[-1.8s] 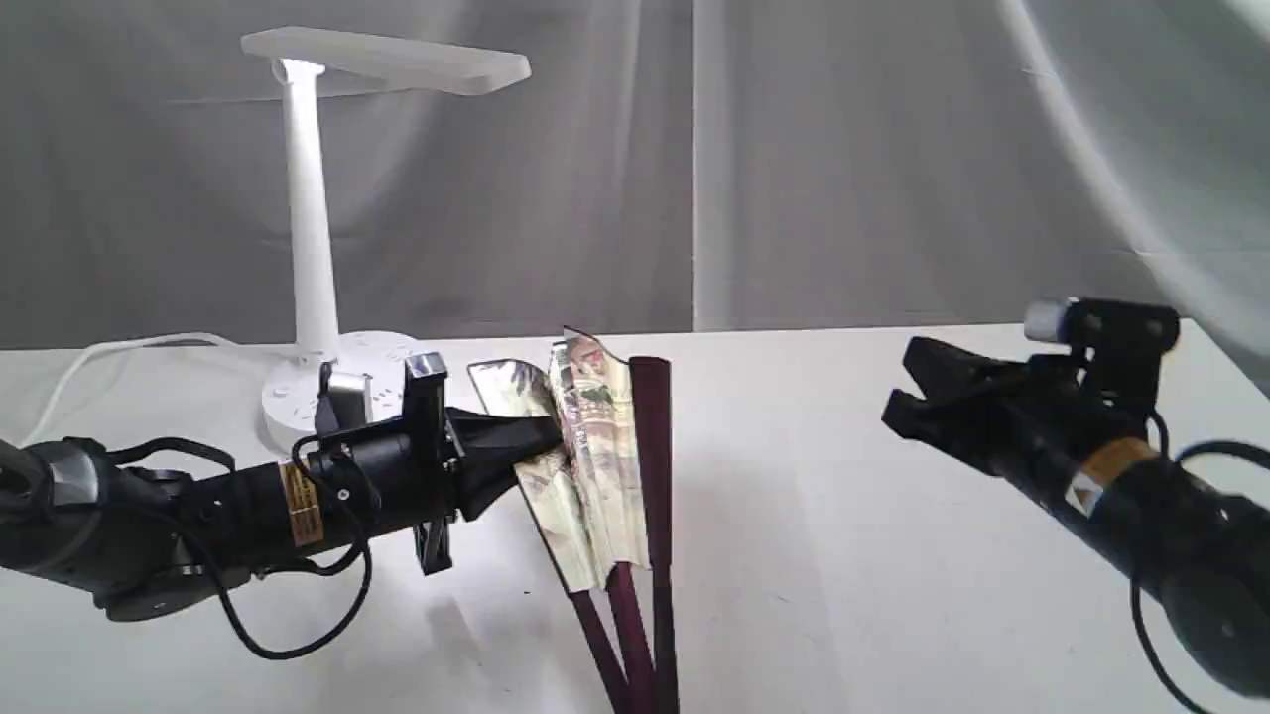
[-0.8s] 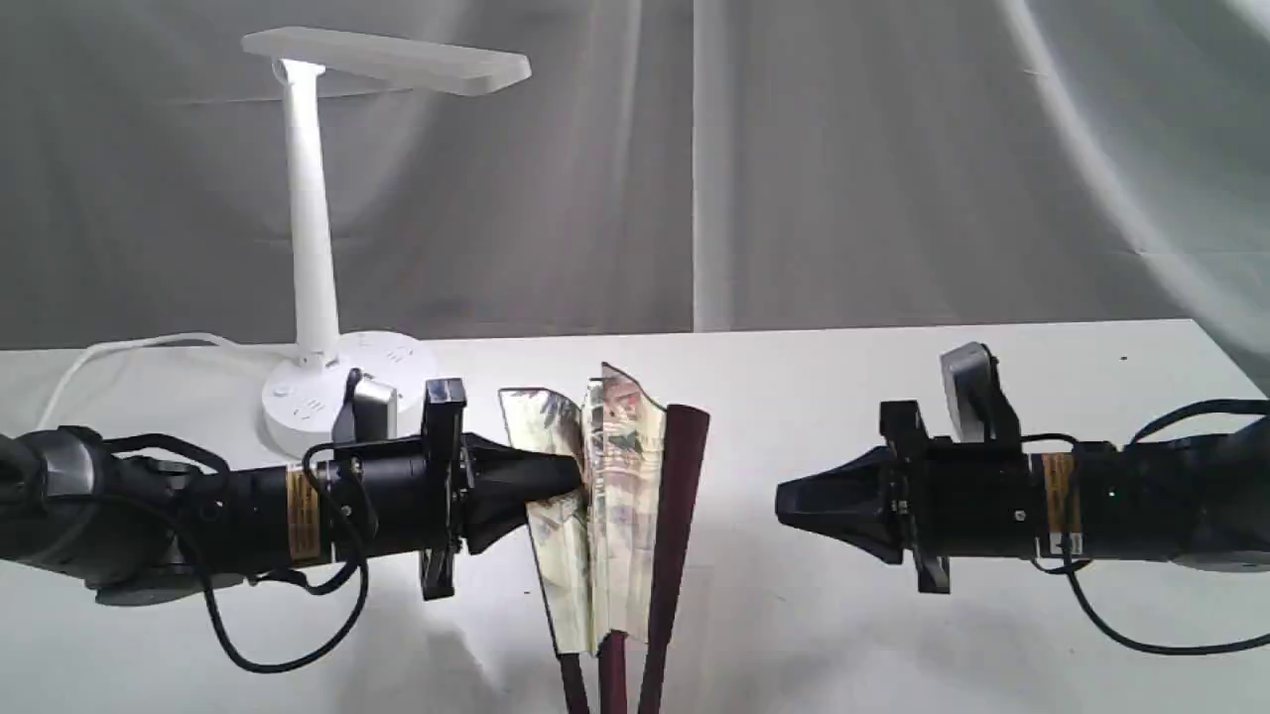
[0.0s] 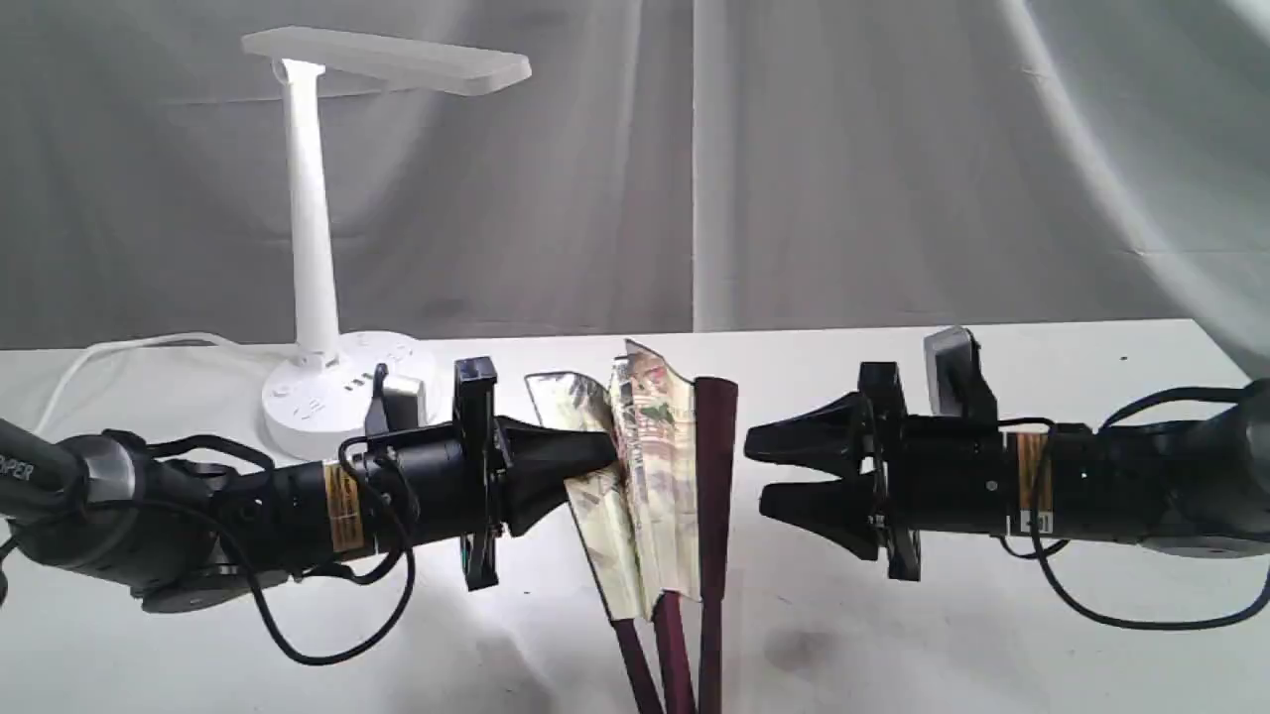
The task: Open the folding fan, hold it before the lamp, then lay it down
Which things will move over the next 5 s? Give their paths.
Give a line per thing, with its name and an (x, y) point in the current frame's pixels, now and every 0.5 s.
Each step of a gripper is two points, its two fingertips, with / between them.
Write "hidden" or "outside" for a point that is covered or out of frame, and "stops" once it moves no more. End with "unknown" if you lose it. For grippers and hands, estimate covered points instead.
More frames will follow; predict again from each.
painted folding fan: (651, 520) (651, 522) (646, 509) (641, 497) (646, 477) (662, 443) (675, 420) (688, 401) (685, 380) (623, 363) (591, 374)
robot's left gripper: (616, 457)/(616, 455) (617, 460)/(617, 458) (616, 457)/(616, 455) (613, 442)/(613, 440) (606, 424)/(606, 421) (594, 398)/(594, 396) (571, 364)/(571, 362) (527, 369)/(527, 367) (394, 419)/(394, 417) (290, 421)/(290, 418) (257, 457)/(257, 455)
robot's right gripper: (745, 443)/(760, 498) (687, 424)/(703, 473) (668, 392)/(673, 414) (666, 390)/(666, 396) (672, 373)/(672, 379) (708, 348)/(708, 355) (815, 336)/(814, 342) (902, 361)/(901, 367) (958, 361)/(956, 366) (946, 367)/(945, 372) (939, 389)/(938, 394)

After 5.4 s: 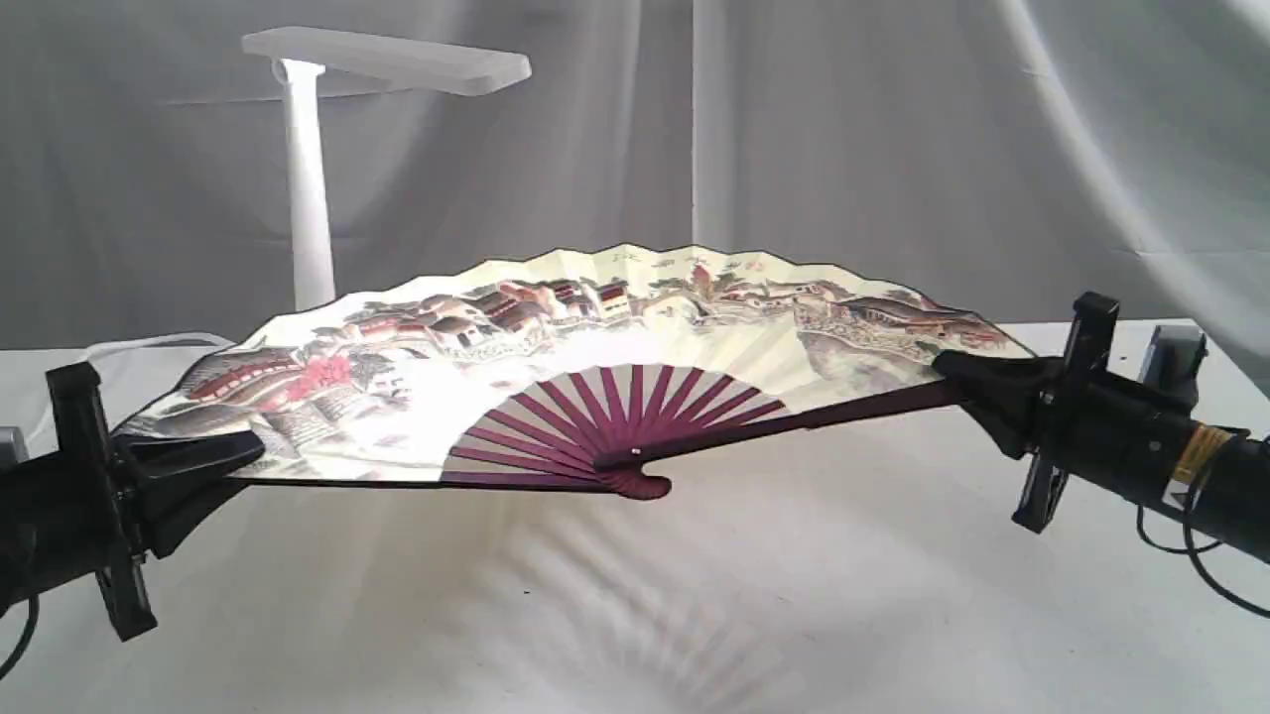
painted folding fan: (587, 363) (571, 268) (569, 220) (568, 214) (568, 212) (568, 198) (556, 176) (558, 192) (572, 271) (601, 412) (623, 480)
robot's left gripper: (256, 451)/(255, 448) (225, 361)/(225, 358) (209, 323)/(208, 320) (203, 310)/(202, 307) (204, 311)/(203, 308) (199, 307)/(198, 305) (184, 276)/(183, 273) (185, 282)/(184, 280) (206, 356)/(206, 353) (253, 512)/(253, 510) (270, 566)/(270, 563)
robot's right gripper: (944, 364)/(943, 370) (965, 271)/(963, 278) (977, 217)/(975, 224) (977, 215)/(975, 222) (980, 204)/(978, 211) (984, 185)/(982, 192) (985, 182)/(983, 188) (983, 188)/(981, 194) (972, 260)/(970, 266) (981, 413)/(980, 419) (988, 471)/(987, 477)

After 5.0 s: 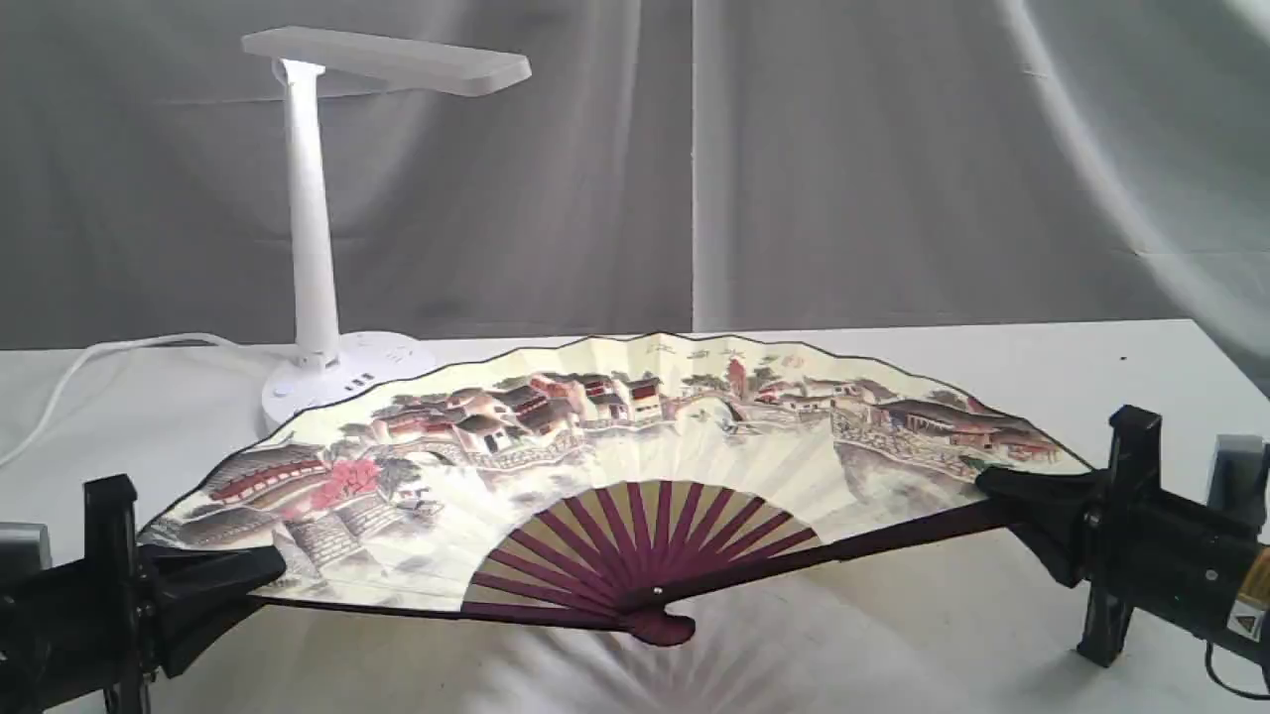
painted folding fan: (623, 480) (710, 492) (796, 503) (822, 518) (818, 516) (863, 490) (818, 518) (829, 520) stops
robot's left gripper: (270, 566)/(270, 563) (333, 582)/(333, 579) (342, 615)/(348, 588) (311, 637)/(330, 545) (311, 619)/(322, 527) (305, 606)/(325, 527) (302, 601)/(325, 527) (302, 601)/(326, 528) (306, 599)/(328, 527) (305, 593)/(326, 520) (317, 553)/(321, 543)
robot's right gripper: (988, 471)/(987, 477) (1061, 513)/(1060, 519) (1086, 510)/(1086, 516) (1159, 449)/(1145, 542) (1115, 460)/(1159, 551) (1100, 495)/(1224, 467) (1055, 486)/(1169, 513) (1100, 430)/(1120, 560) (1172, 453)/(1177, 590) (1260, 481)/(1234, 603) outside

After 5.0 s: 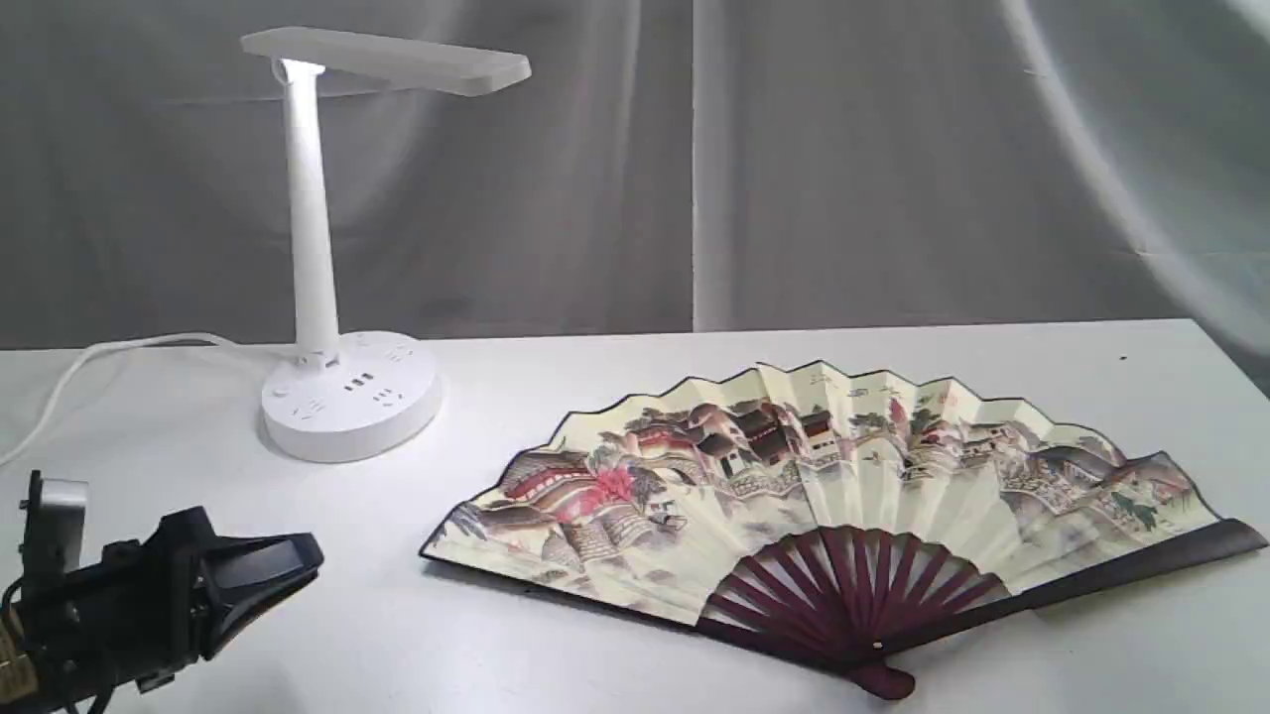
robot's left gripper: (317, 553)/(321, 543) (236, 507)/(245, 504) outside/(8, 490) outside outside outside outside outside outside outside outside
robot's right gripper: outside (1069, 267)/(1069, 267) (1103, 289)/(1103, 289) (1143, 311)/(1144, 311) outside outside outside outside stops

